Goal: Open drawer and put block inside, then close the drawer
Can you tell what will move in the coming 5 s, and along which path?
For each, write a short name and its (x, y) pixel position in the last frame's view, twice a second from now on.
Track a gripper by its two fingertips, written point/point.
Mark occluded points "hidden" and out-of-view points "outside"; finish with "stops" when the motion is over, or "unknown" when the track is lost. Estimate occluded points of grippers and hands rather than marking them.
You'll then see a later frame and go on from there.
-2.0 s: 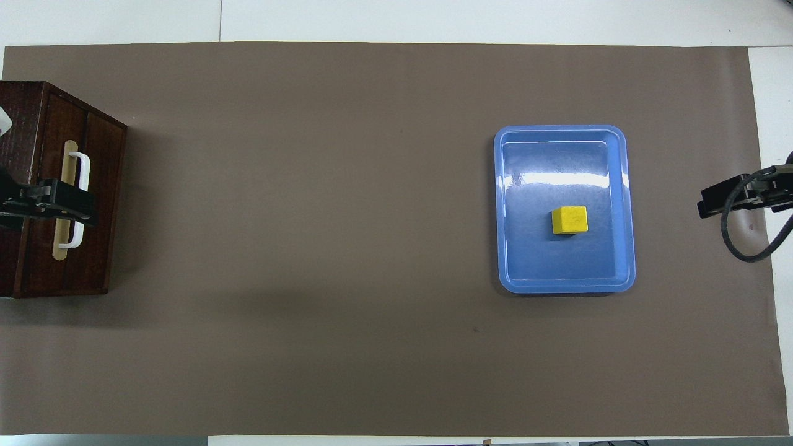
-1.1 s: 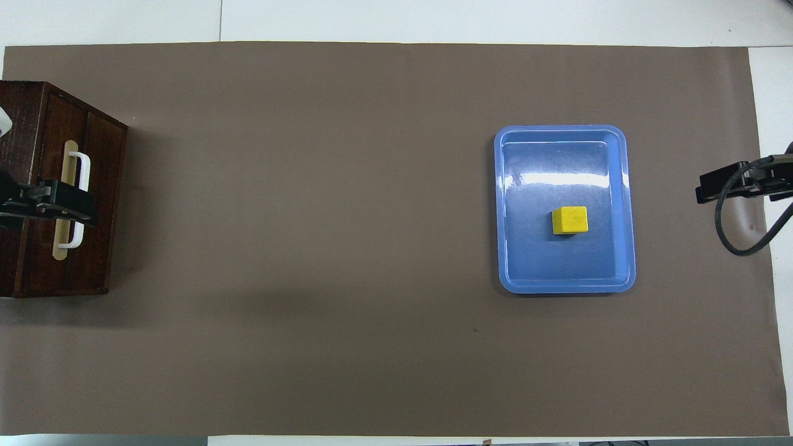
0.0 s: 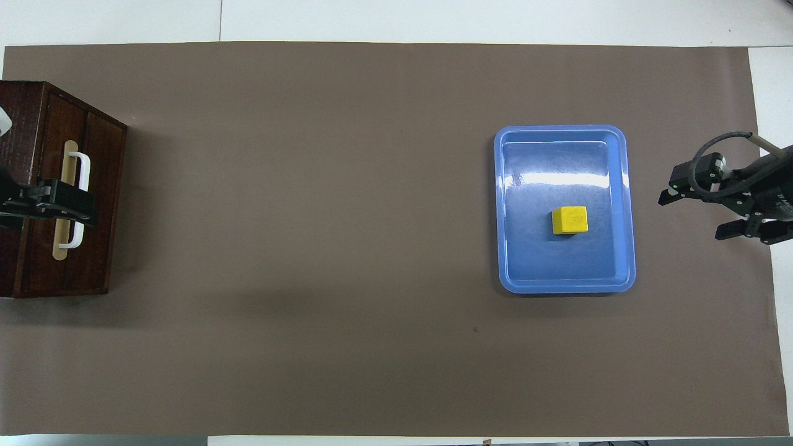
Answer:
yellow block: (570, 219) (570, 219) (570, 219) (570, 219) (570, 219) (570, 219) (570, 219) (570, 219) (570, 219) (565, 216) (524, 188)
wooden drawer with white handle: (22, 193) (22, 193) (22, 193) (22, 193) (22, 193) (49, 194) (83, 196) (90, 197) stops
robot's left gripper: (94, 216)/(25, 221) (102, 191)/(31, 189) (145, 168)/(86, 155) (131, 175)/(75, 163) (136, 187)/(81, 175) (155, 185)/(101, 173) (245, 193)/(194, 184) (255, 185)/(200, 187) (310, 187)/(265, 216) (307, 171)/(281, 217) (322, 174)/(304, 223)
robot's right gripper: (696, 242)/(652, 200) (657, 250)/(640, 199) (625, 263)/(612, 215) (605, 256)/(594, 211) (602, 243)/(593, 199) (590, 241)/(580, 198) (586, 240)/(577, 197) (583, 241)/(573, 198) (581, 238)/(573, 200) (577, 231)/(572, 206) (536, 196)/(530, 168)

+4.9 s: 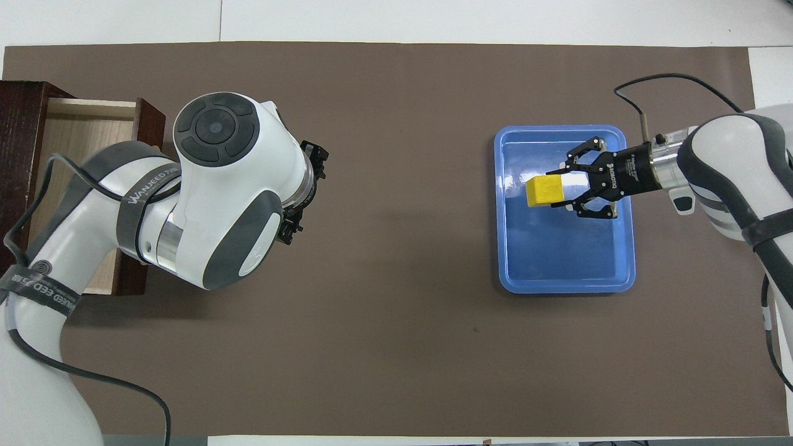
yellow block: (544, 190) (450, 180) hidden (398, 190) (398, 190) (399, 189) (386, 185) (299, 168) (80, 151) (88, 183) (96, 195)
robot's left gripper: (318, 175)/(297, 222) (330, 170)/(323, 222) (396, 176)/(398, 227) (396, 174)/(404, 224) (390, 179)/(396, 209) (389, 178)/(396, 209) (360, 168)/(365, 198) (233, 140)/(232, 172) (78, 134)/(69, 166) (89, 165)/(78, 197) (138, 143)/(124, 196)
robot's right gripper: (556, 206)/(551, 179) (460, 194)/(456, 164) (410, 207)/(406, 176) (410, 206)/(406, 175) (409, 206)/(404, 175) (408, 206)/(404, 175) (414, 213)/(409, 160) (425, 205)/(421, 151) (520, 192)/(501, 138) (641, 201)/(592, 172) (720, 201)/(654, 200)

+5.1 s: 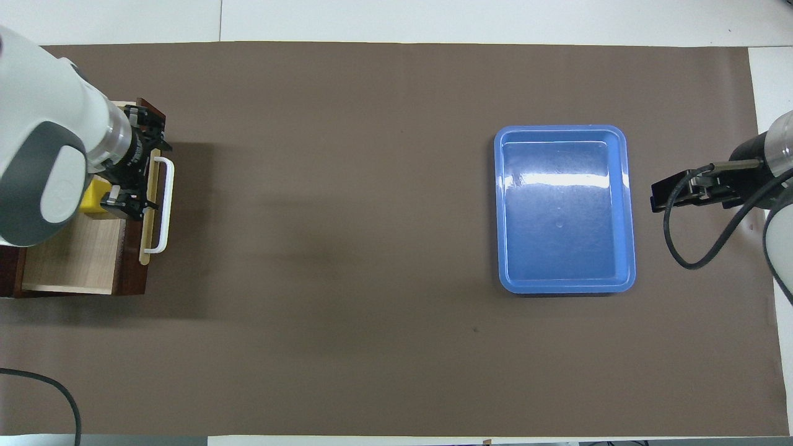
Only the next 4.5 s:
yellow block: (98, 197) hidden (47, 197) hidden hidden hidden hidden hidden hidden hidden
wooden drawer with white handle: (90, 197) (88, 197) (54, 194) (30, 194) (22, 193) stops
robot's left gripper: (163, 148)/(151, 201) (139, 163)/(135, 212) (79, 158)/(75, 209) (58, 158)/(52, 209) (65, 160)/(48, 209) (128, 169)/(76, 201) (147, 203)/(85, 213) (131, 214)/(67, 222) stops
robot's right gripper: (723, 200)/(656, 203) (736, 198)/(669, 206) (742, 208)/(675, 211) stops

